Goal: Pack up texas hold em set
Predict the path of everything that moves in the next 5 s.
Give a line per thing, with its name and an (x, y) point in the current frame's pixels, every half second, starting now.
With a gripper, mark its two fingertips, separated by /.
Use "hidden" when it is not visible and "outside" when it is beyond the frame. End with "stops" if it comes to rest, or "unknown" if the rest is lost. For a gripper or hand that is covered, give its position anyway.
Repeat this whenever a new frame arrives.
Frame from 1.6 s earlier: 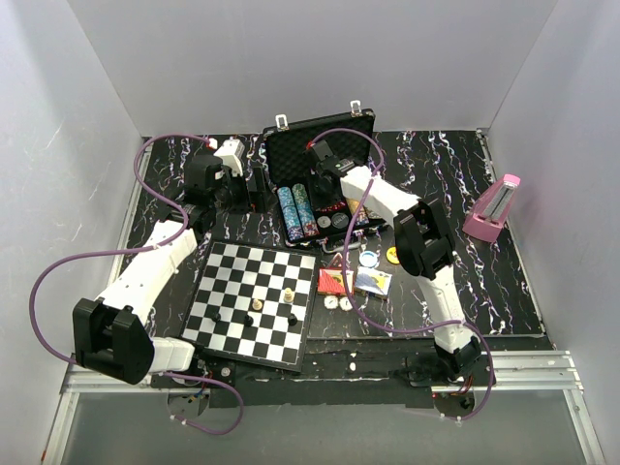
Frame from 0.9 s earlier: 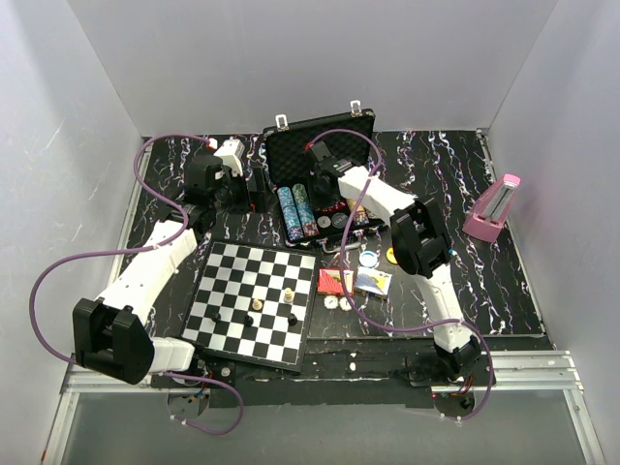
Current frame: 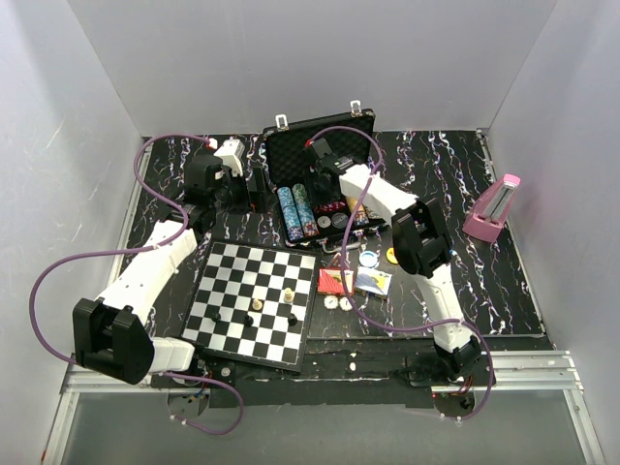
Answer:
red card deck: (335, 282) (335, 282) (335, 282) (335, 282) (335, 282) (335, 282) (335, 282) (335, 282) (335, 282) (336, 282) (330, 270)
robot's left gripper: (245, 198)/(277, 198) (245, 198)/(277, 198) (245, 198)/(277, 198) (239, 201)/(271, 203) (236, 204)/(268, 207) (239, 205)/(270, 207) (240, 206)/(272, 209) (240, 208)/(272, 211) (240, 209)/(271, 212) (241, 209)/(272, 212) (263, 219)/(288, 217)
robot's right gripper: (311, 206)/(320, 205) (308, 203)/(318, 201) (319, 200)/(329, 198) (364, 221)/(376, 219) (374, 261)/(392, 260) (368, 285)/(395, 287) (334, 285)/(351, 268) (330, 292)/(335, 269) (330, 292)/(333, 270) (327, 291)/(329, 271) (327, 276)/(330, 254)

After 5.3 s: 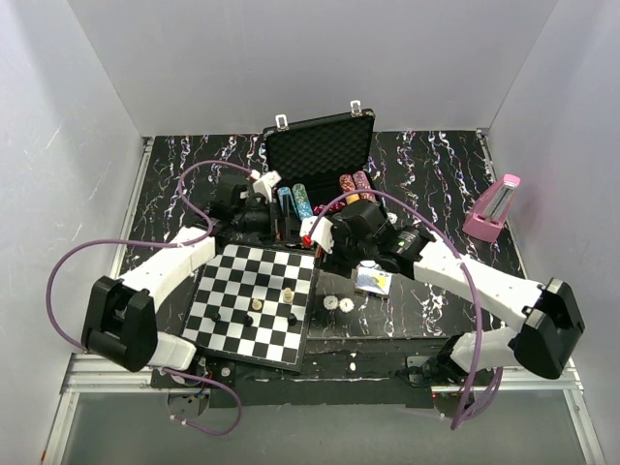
red card deck: (324, 256) (321, 252) (316, 240) (296, 193) (307, 189) (319, 187) (328, 185) (325, 187) (323, 191) stops
robot's left gripper: (295, 241)/(314, 237) (326, 255)/(331, 253) (330, 248)/(333, 247) (287, 196)/(291, 194) (299, 177)/(303, 174) (301, 167)/(305, 165) (326, 196)/(331, 195) (318, 188)/(322, 185) (315, 195)/(320, 192) (314, 194)/(319, 191) (321, 190)/(325, 187)
robot's right gripper: (325, 265)/(329, 241) (327, 266)/(331, 241) (329, 263)/(339, 236) (365, 218)/(391, 204) (379, 225)/(405, 218) (376, 234)/(401, 229) (376, 239)/(400, 235) (376, 242)/(401, 238) (377, 243)/(401, 238) (377, 247)/(401, 243) (377, 250)/(400, 246)

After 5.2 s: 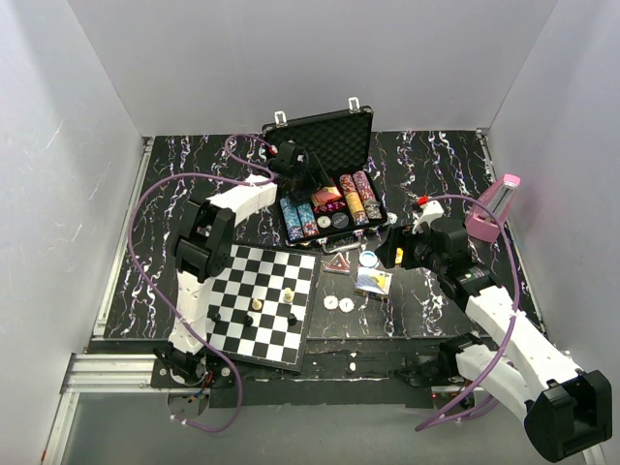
robot's left gripper: (311, 199)/(332, 185) (302, 191)/(329, 179) (292, 208)/(321, 207) (284, 175)/(313, 179) (263, 176)/(292, 177) (260, 174)/(290, 175) (251, 160)/(281, 158) (250, 156)/(280, 152) (250, 156)/(280, 152) (243, 156)/(273, 152) (239, 159)/(270, 156)
robot's right gripper: (377, 250)/(400, 246) (376, 251)/(399, 247) (355, 207)/(375, 202) (318, 179)/(331, 177) (300, 178)/(314, 177) (303, 178)/(320, 179) (310, 183)/(328, 185) (307, 181)/(324, 182) (302, 184)/(315, 186) (303, 193)/(316, 196) (296, 195)/(308, 196)

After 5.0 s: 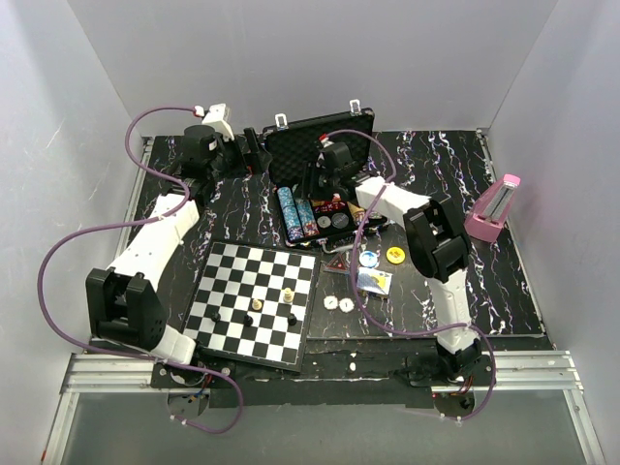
blue card deck: (373, 282) (373, 282) (373, 282) (373, 282) (373, 282) (373, 282) (373, 282) (373, 282) (372, 282) (366, 283) (356, 282)
robot's right gripper: (294, 196)/(307, 196) (296, 197)/(310, 198) (294, 196)/(310, 195) (295, 194)/(310, 193) (297, 194)/(311, 194) (300, 193)/(314, 194) (315, 190)/(333, 189) (361, 259)/(389, 264) (364, 279)/(392, 287) (346, 278)/(375, 282) (346, 273)/(376, 276)

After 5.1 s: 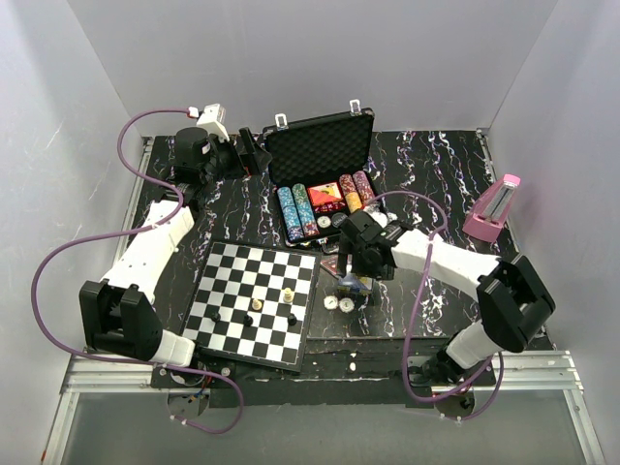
robot's left gripper: (241, 159)/(271, 155) (290, 222)/(319, 223) (325, 269)/(343, 269) (335, 280)/(346, 279) (336, 280)/(341, 279) (343, 277)/(347, 277) (315, 239)/(342, 247) (256, 214)/(286, 217) stops
robot's right gripper: (345, 274)/(375, 277) (356, 270)/(383, 278) (370, 280)/(387, 291) (359, 277)/(372, 285) (361, 279)/(367, 285) (362, 272)/(377, 277) (369, 258)/(390, 249) (353, 271)/(366, 251) (350, 281)/(360, 258) (348, 287)/(359, 263) (356, 286)/(366, 263)

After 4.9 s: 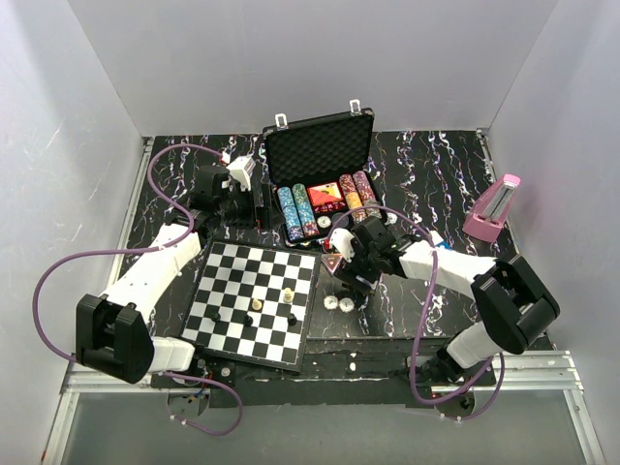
blue card deck: (360, 278) (360, 278) hidden hidden hidden (321, 221) (322, 214) (327, 215) (329, 216) stops
robot's left gripper: (256, 218)/(285, 219) (261, 220)/(288, 220) (306, 251)/(327, 249) (326, 256)/(336, 254) (337, 260)/(339, 259) (312, 213)/(316, 211) (312, 218)/(316, 215) (318, 217)/(322, 214) (318, 219)/(322, 216) (323, 218)/(327, 214) (317, 223)/(336, 209)
robot's right gripper: (355, 286)/(366, 262) (356, 282)/(363, 265) (349, 267)/(358, 247) (340, 274)/(347, 252) (340, 270)/(347, 248) (357, 236)/(378, 219) (370, 246)/(394, 234) (375, 252)/(399, 243) (377, 256)/(401, 249) stops

